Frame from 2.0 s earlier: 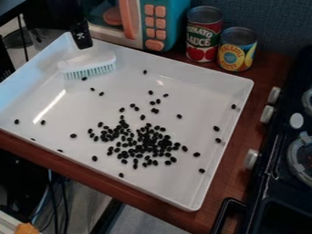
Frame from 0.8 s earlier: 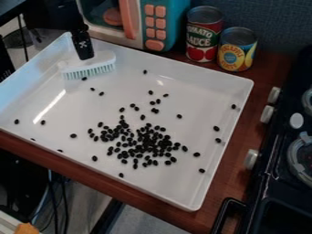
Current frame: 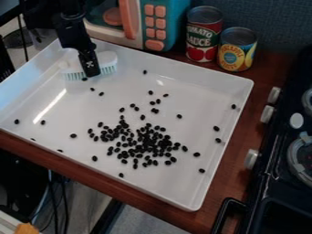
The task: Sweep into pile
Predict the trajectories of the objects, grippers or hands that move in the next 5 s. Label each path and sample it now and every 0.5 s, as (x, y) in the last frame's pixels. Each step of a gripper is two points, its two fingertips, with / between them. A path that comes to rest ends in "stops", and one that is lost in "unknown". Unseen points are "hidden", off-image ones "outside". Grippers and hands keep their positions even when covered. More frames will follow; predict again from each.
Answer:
white scrub brush: (89, 65) (91, 67) (96, 77) (101, 86) (109, 99) (118, 112) (129, 123) (139, 135) (140, 128) (122, 92) (75, 75)
white tray: (123, 111) (123, 111) (123, 111) (123, 111) (124, 114) (126, 117) stops
black beans: (140, 140) (140, 140) (140, 140) (140, 140) (141, 143) (143, 147) (144, 150) (147, 155) (151, 162) (154, 166) (154, 167)
black robot gripper: (94, 75)/(86, 60) (96, 77)/(90, 66) (102, 86)/(96, 76) (108, 96)/(101, 85) (117, 109)/(110, 98) (127, 122)/(119, 111) (139, 133)/(131, 122) (150, 143)/(142, 132) (150, 137)/(141, 127) (130, 106)/(122, 96) (83, 89)/(76, 78)

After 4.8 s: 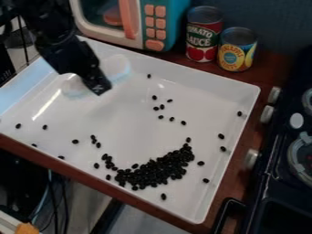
white scrub brush: (96, 77) (44, 72) (23, 79) (29, 89) (35, 99) (45, 111) (60, 121) (82, 130) (101, 140) (120, 142) (116, 111)
black robot gripper: (104, 92)/(97, 81) (53, 84)/(46, 74) (34, 87)/(26, 78) (41, 97)/(33, 89) (49, 108)/(39, 99) (60, 120)/(50, 112) (76, 130)/(65, 121) (97, 138)/(86, 130) (116, 149)/(105, 140) (136, 151)/(124, 142) (129, 122)/(119, 112)

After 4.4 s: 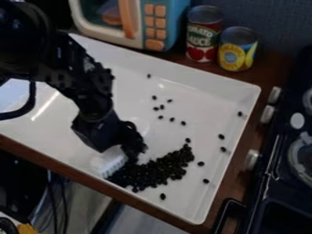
white scrub brush: (120, 148) (117, 117) (114, 87) (110, 56) (114, 54) (120, 59) (131, 60) (142, 63) (153, 71) (159, 83) (164, 96)
white tray: (127, 118) (127, 118) (127, 118) (127, 118) (127, 116) (130, 115) (134, 114) (136, 114) (132, 118) (125, 127) (117, 137)
black beans: (155, 169) (156, 169) (156, 169) (157, 169) (157, 168) (158, 167) (162, 167) (163, 167) (158, 172) (145, 186) (133, 199)
black robot gripper: (137, 156)/(125, 148) (130, 128)/(120, 118) (124, 99)/(115, 89) (117, 70)/(110, 59) (119, 68)/(113, 57) (125, 72)/(118, 60) (136, 74)/(129, 62) (147, 77)/(140, 66) (157, 86)/(151, 74) (162, 100)/(156, 88) (167, 114)/(161, 101)

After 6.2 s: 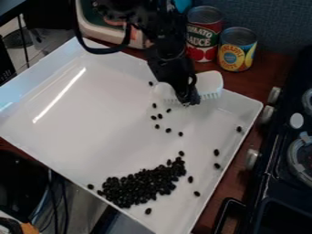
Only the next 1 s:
white scrub brush: (188, 88) (170, 76) (152, 63)
black robot gripper: (192, 104)/(187, 91) (173, 91)/(167, 79) (153, 79)/(147, 67)

